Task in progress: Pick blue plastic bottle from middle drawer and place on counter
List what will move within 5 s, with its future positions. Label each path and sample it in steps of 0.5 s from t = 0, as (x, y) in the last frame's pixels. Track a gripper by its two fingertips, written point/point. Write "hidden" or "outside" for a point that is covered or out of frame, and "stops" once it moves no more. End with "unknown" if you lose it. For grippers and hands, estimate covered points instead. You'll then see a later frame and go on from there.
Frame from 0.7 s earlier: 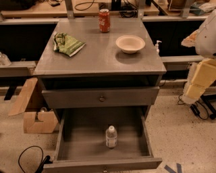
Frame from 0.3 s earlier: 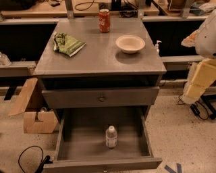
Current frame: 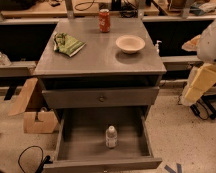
robot gripper with yellow fingers: (182, 48)/(182, 103) (185, 61)/(180, 110) (183, 68)/(178, 116) (175, 75)/(172, 122) (160, 88)/(157, 133) (144, 101)/(143, 143) (133, 109)/(131, 148) (124, 114)/(122, 150) (115, 117)/(114, 151) (110, 125)/(108, 150) (107, 131)/(106, 146)

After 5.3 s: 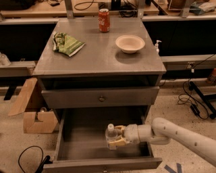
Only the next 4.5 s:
clear plastic water bottle: (112, 137) (124, 126) (140, 100) (126, 73) (112, 47) (92, 42) (79, 45) (76, 45) stops
robot gripper with yellow fingers: (109, 129)/(109, 144) (123, 115)/(121, 131) (140, 89)/(136, 105) (126, 64)/(119, 77) (112, 39)/(103, 49) (91, 36)/(82, 44) (78, 39)/(70, 47) (75, 39)/(67, 48) stops

